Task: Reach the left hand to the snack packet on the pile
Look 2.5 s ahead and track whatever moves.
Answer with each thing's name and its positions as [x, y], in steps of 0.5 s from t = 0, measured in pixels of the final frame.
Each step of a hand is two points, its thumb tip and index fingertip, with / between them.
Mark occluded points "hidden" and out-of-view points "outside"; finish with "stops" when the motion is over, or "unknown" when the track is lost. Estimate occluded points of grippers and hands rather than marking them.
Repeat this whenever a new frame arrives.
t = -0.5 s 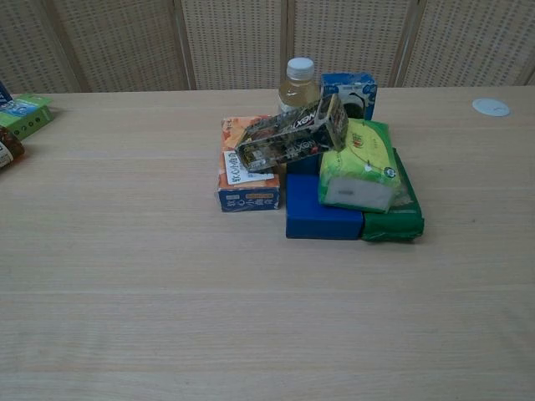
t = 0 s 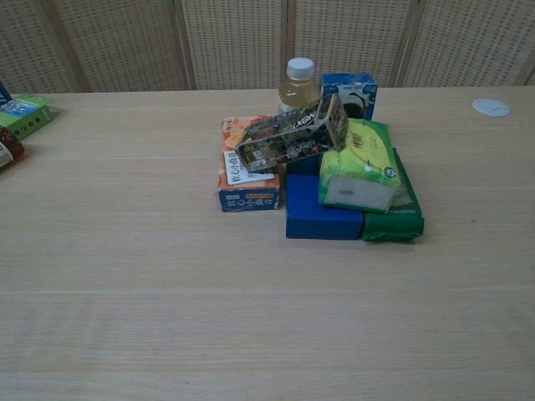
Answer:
dark snack packet: [293, 134] [293, 134] [293, 134] [293, 134] [293, 134] [271, 123]
left hand: outside [67, 115]/[107, 7] [224, 150]/[281, 60] [269, 158]/[317, 78] [291, 164]/[328, 97] [280, 143]/[297, 129]

